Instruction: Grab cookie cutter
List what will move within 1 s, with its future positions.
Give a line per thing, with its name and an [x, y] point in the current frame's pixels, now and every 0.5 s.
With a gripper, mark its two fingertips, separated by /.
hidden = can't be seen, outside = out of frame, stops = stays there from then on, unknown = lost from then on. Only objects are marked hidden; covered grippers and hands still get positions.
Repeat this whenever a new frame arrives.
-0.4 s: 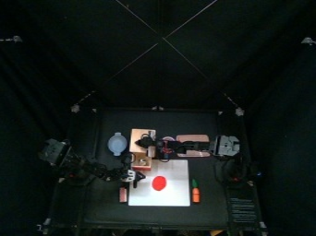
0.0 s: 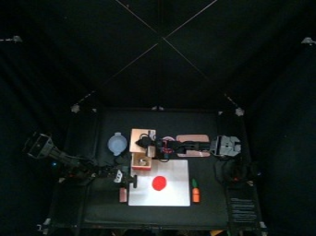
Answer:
robot's left gripper: [133, 181]/[138, 183] [129, 162]/[128, 169] [125, 154]/[125, 161]
robot's right gripper: [136, 146]/[136, 146] [137, 155]/[137, 155] [139, 162]/[140, 156]

